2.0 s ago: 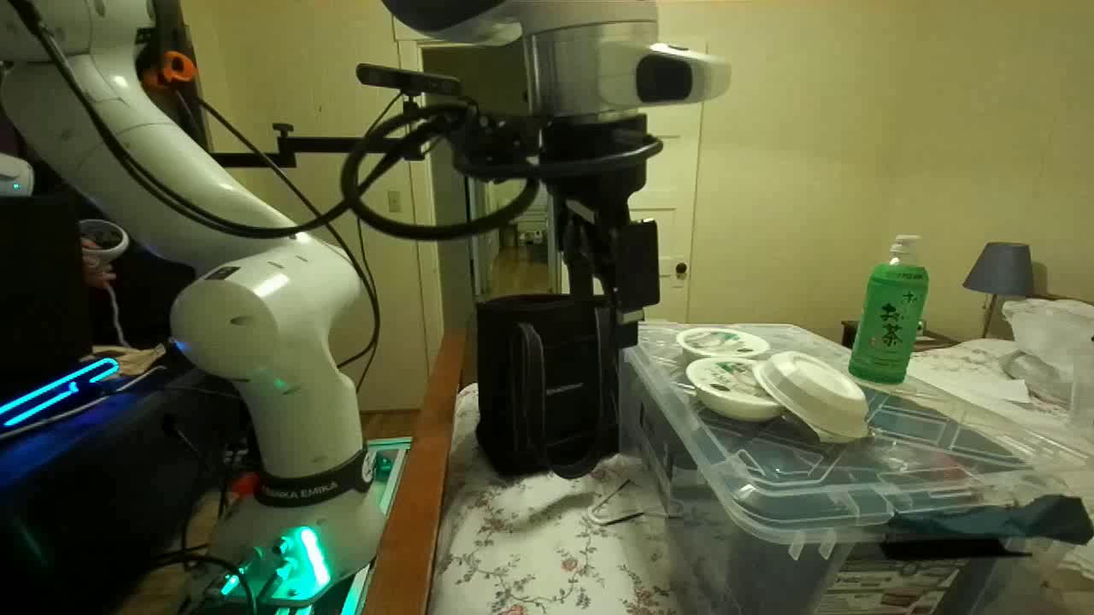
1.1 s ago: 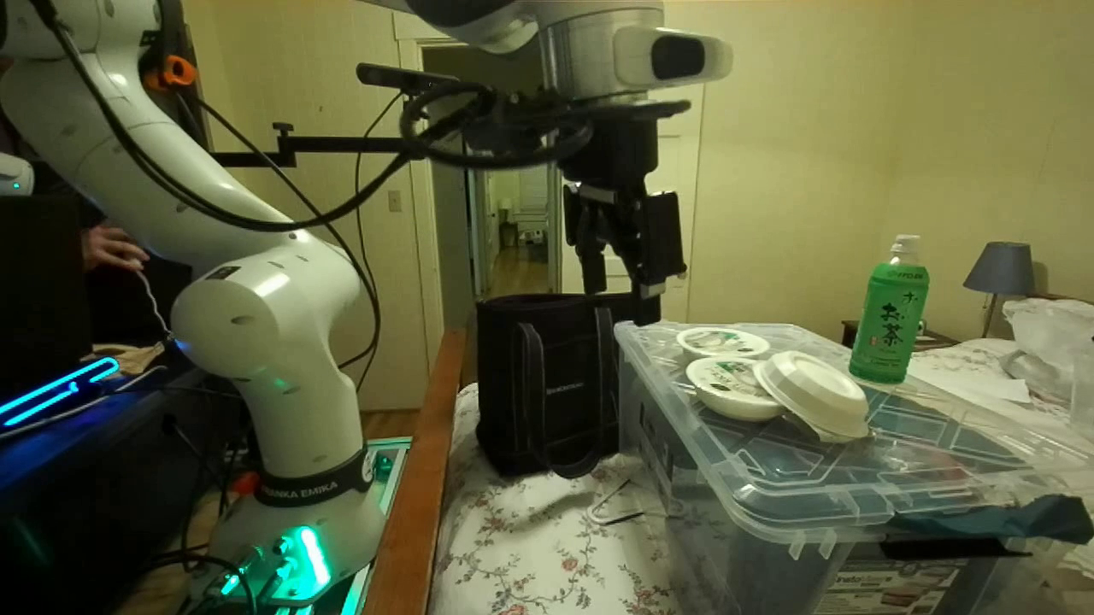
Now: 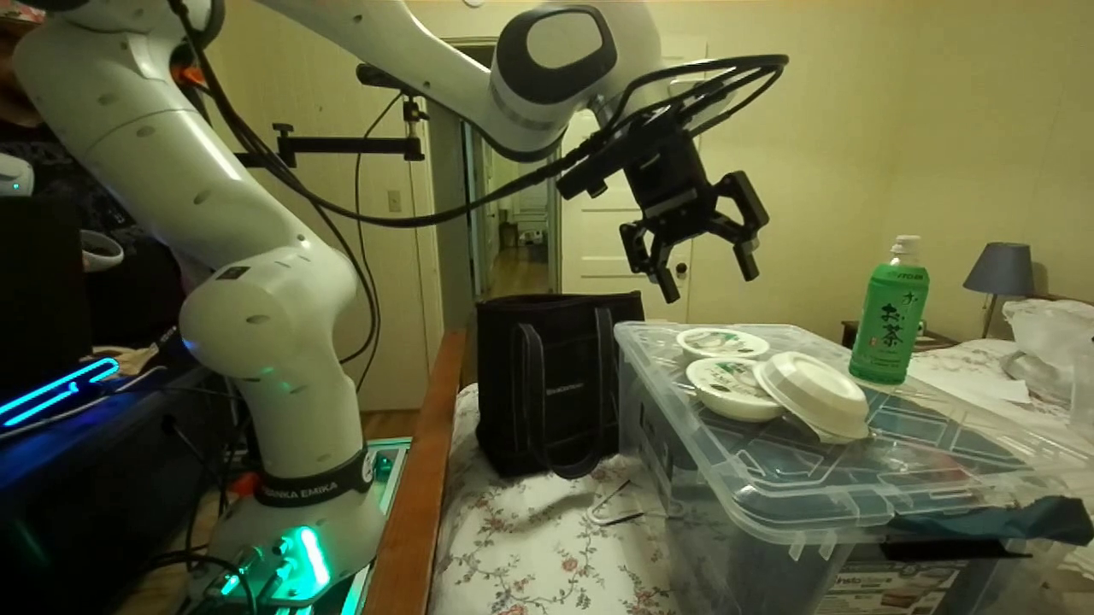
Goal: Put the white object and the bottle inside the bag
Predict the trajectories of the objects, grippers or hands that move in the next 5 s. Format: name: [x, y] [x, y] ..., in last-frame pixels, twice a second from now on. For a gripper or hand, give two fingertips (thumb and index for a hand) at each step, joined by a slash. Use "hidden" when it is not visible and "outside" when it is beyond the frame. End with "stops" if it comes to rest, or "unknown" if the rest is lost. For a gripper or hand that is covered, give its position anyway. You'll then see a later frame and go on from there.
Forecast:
white rice bowl: [812, 395] [812, 395] [812, 395] [812, 395] [812, 395] [812, 395] [815, 396] [814, 378] [752, 307] [640, 232] [571, 219]
hand on the left: outside outside [138, 312]/[146, 324] [150, 321]/[160, 331] [157, 326]/[167, 337] [157, 328]/[169, 338] [152, 320]/[161, 332] [116, 247]/[129, 258] outside outside outside
gripper: [752, 278]/[679, 299] [763, 276]/[692, 300] [784, 310]/[715, 336] [796, 334]/[728, 360] [819, 338]/[750, 368] [826, 348]/[758, 379] [825, 366]/[776, 389] [825, 355]/[799, 367] [762, 286]/[740, 297] [651, 219]/[632, 227] [581, 210]/[564, 214]

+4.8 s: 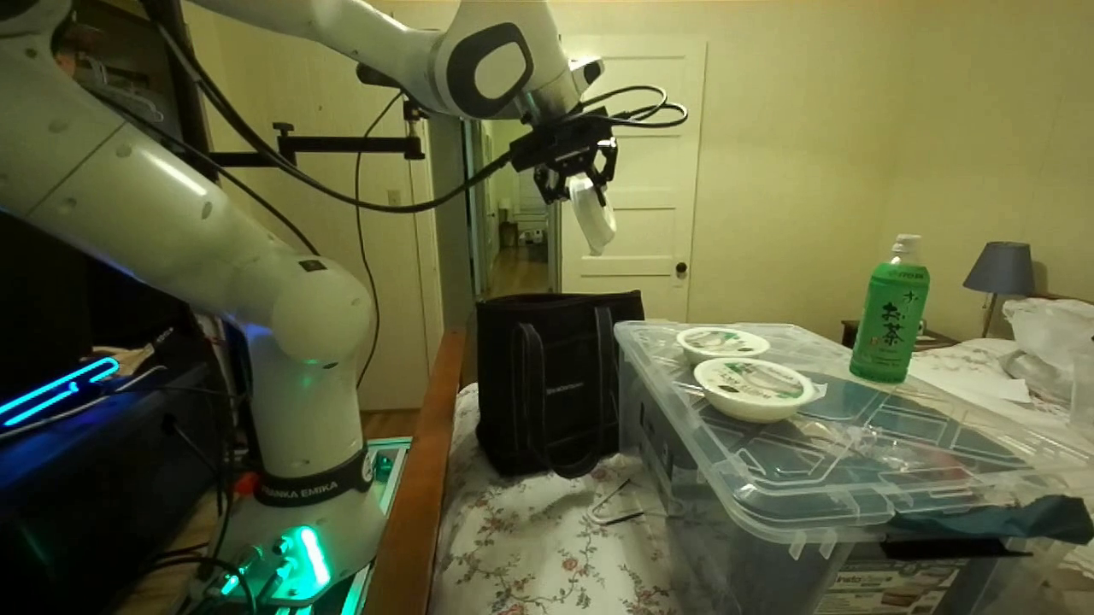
white rice bowl: [591, 214] [540, 226] [534, 235] [532, 244] hidden hidden hidden hidden hidden hidden hidden
hand on the left: outside outside outside outside outside outside [171, 294]/[183, 307] [134, 294]/[147, 307] [103, 294]/[116, 306] outside outside
gripper: [604, 203]/[587, 209] [550, 219]/[535, 220] [521, 230]/[506, 229] [535, 240]/[521, 240] [542, 258]/[527, 258] [579, 251]/[544, 254] [703, 269]/[648, 283] [761, 333]/[689, 349] [735, 339]/[665, 336] [729, 361]/[668, 332] [744, 385]/[702, 337]

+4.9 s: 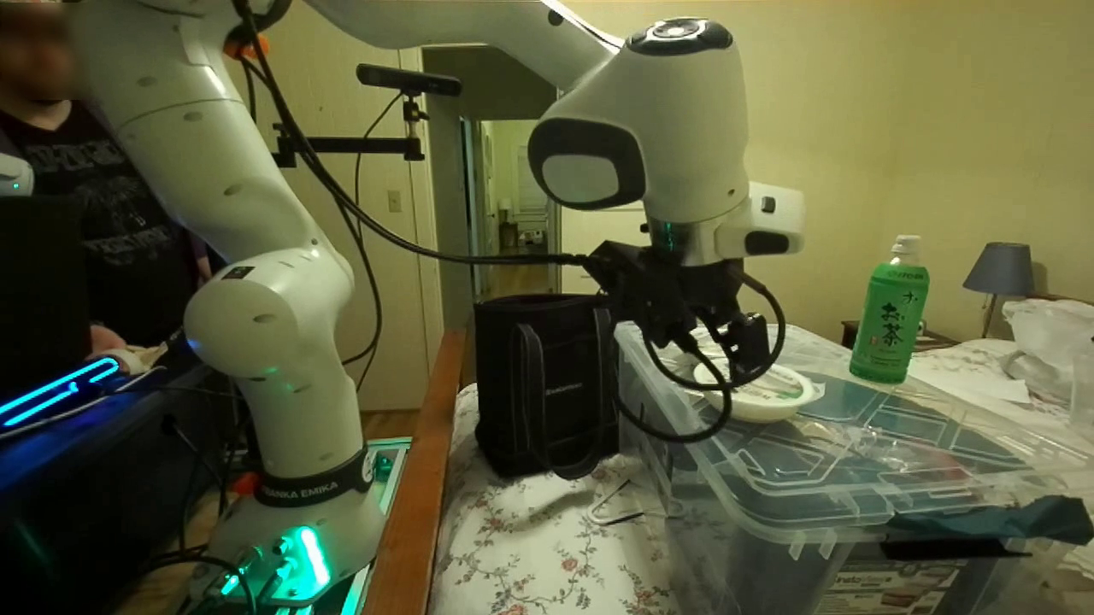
white rice bowl: [754, 389] [754, 389] [754, 389] [753, 389] [746, 379] [740, 360] [705, 279] [615, 243] [549, 256] [533, 274] hidden
hand on the left: outside outside outside outside outside [95, 304]/[106, 314] [139, 245]/[160, 263] outside outside outside outside
gripper: [737, 377]/[689, 334] [762, 399]/[735, 341] [778, 413]/[755, 356] [767, 417]/[751, 374] [762, 399]/[757, 386] [765, 362]/[763, 357] [738, 265]/[734, 261] [631, 224]/[628, 222] [566, 237]/[563, 237] [548, 248]/[545, 248] [555, 251]/[545, 252]

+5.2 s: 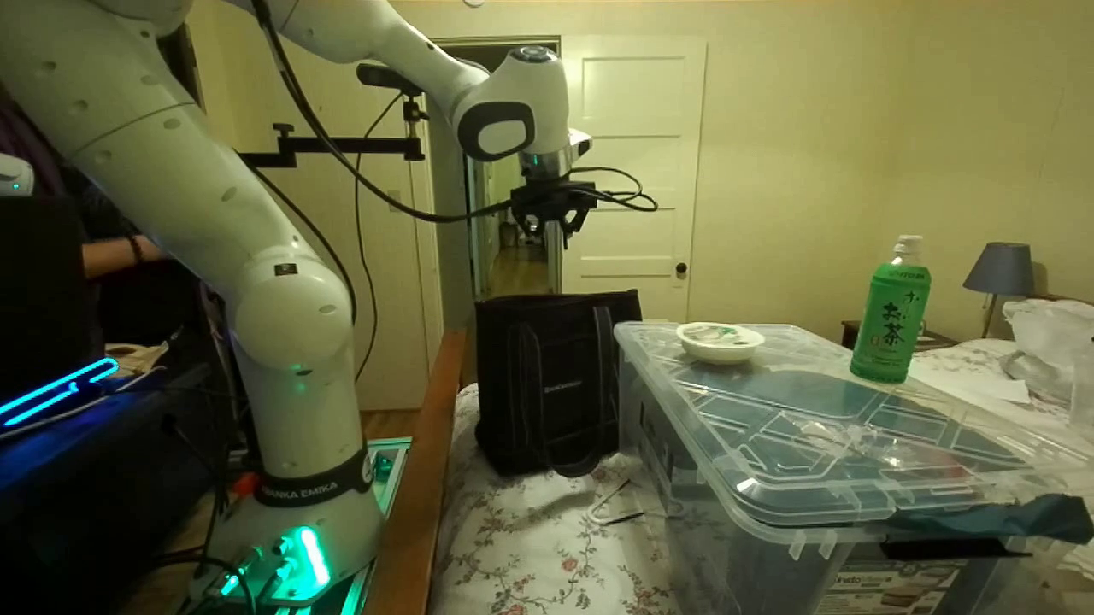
green tea bottle: [891, 314] [891, 314] [891, 314] [891, 314] [891, 314] [891, 314] [890, 312] [884, 296] [785, 255] [668, 225] [605, 241]
hand on the left: outside outside outside outside outside outside outside [200, 237]/[209, 251] [177, 217]/[188, 231] [154, 196]/[167, 210] outside
gripper: [566, 246]/[547, 248] [669, 219]/[621, 226] [781, 193]/[718, 197] [854, 189]/[793, 188] [906, 221]/[843, 218] [937, 235]/[873, 230] [926, 243]/[890, 239] [929, 241]/[906, 239] [810, 173]/[792, 175] [653, 166]/[638, 167] [540, 182]/[526, 182]

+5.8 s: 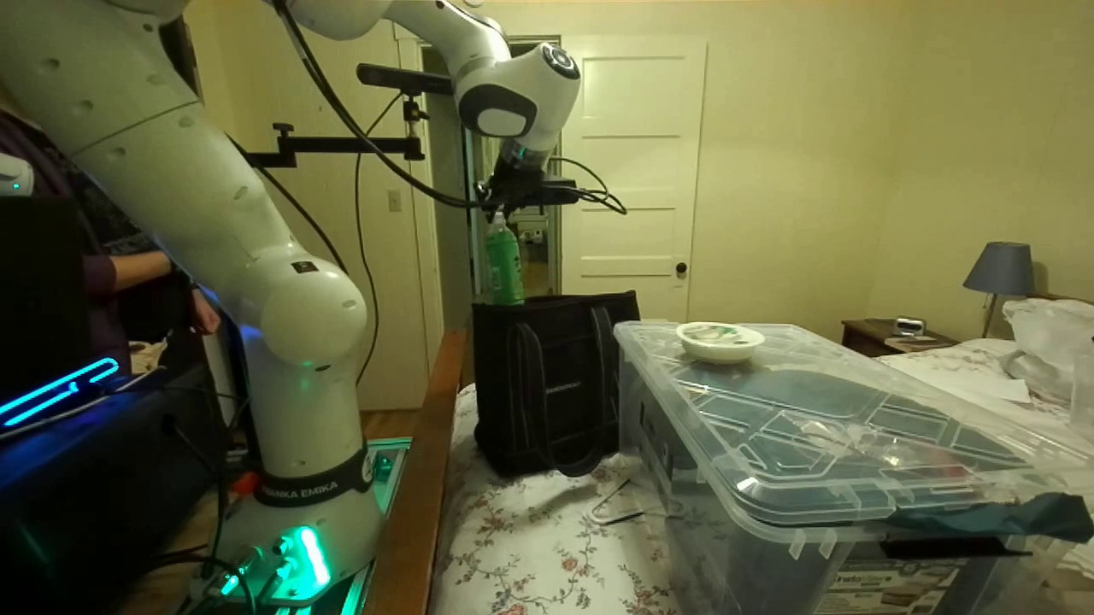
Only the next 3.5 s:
green tea bottle: [504, 265] [534, 265] [536, 285] [528, 320] hidden hidden hidden hidden
hand on the left: outside outside outside [197, 278]/[210, 290] [197, 256]/[209, 267] [181, 221]/[196, 236] [142, 213]/[159, 231] [127, 266]/[154, 288]
hand on the right: [200, 323]/[212, 333] [203, 323]/[213, 334] [200, 324]/[210, 334] [196, 324]/[207, 333] [196, 324]/[208, 333] [195, 324]/[206, 334] outside [181, 342]/[191, 354]
gripper: [503, 219]/[490, 220] [537, 214]/[524, 215] [544, 239]/[531, 239] [526, 276]/[514, 275] [538, 304]/[521, 304] [583, 243]/[544, 244] [637, 208]/[586, 211] [662, 212]/[601, 221]

